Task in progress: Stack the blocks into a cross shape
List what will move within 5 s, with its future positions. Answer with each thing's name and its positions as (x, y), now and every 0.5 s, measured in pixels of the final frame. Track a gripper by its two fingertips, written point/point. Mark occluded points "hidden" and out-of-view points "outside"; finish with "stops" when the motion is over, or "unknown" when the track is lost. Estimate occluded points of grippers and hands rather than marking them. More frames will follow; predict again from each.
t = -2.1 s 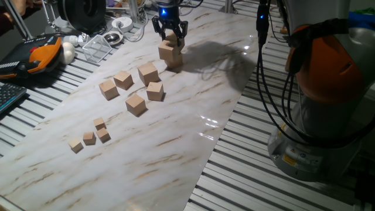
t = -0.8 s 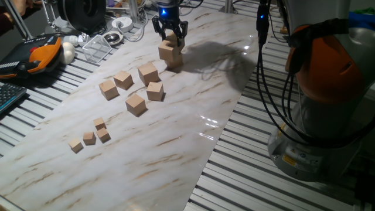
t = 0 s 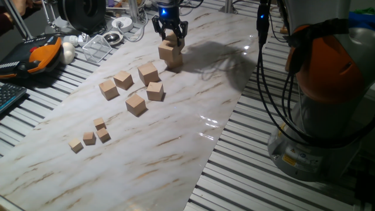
gripper: (165, 42)/(178, 45) (165, 42)/(177, 45) (165, 42)/(177, 45) (165, 42)/(177, 45) (164, 42)/(178, 45) (164, 41)/(178, 45) (163, 40)/(178, 44) (163, 37)/(178, 40) (160, 35)/(175, 39) (154, 38)/(170, 42) (151, 45)/(163, 47)

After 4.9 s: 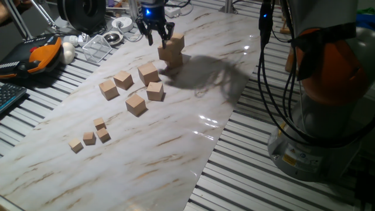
gripper: (152, 44)/(163, 47) (149, 48)/(161, 50) (148, 51)/(161, 52) (147, 53)/(159, 53) (150, 54)/(156, 54) (153, 54)/(153, 54) (153, 54)/(153, 54) (153, 54)/(153, 54) (153, 54)/(153, 54) (153, 56)/(153, 56) (149, 57)/(153, 60)

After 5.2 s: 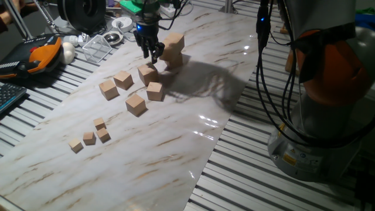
gripper: (147, 57)/(153, 61) (144, 56)/(155, 65) (143, 56)/(156, 67) (144, 58)/(155, 70) (145, 63)/(154, 73) (144, 61)/(153, 71) (143, 59)/(154, 71) (143, 62)/(153, 74) (143, 64)/(153, 76) (145, 68)/(152, 75) (143, 64)/(151, 71)

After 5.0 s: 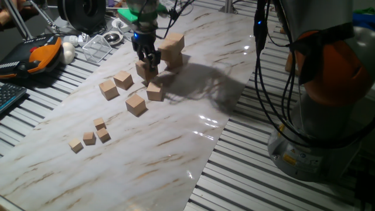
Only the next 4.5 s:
large wooden cube: (146, 70) (146, 60) (148, 47) (152, 41) (154, 39) stops
gripper: (143, 64)/(151, 71) (141, 54)/(152, 60) (141, 42)/(154, 46) (145, 36)/(159, 40) (147, 35)/(162, 36) (147, 35)/(163, 35) (148, 36)/(163, 34) stops

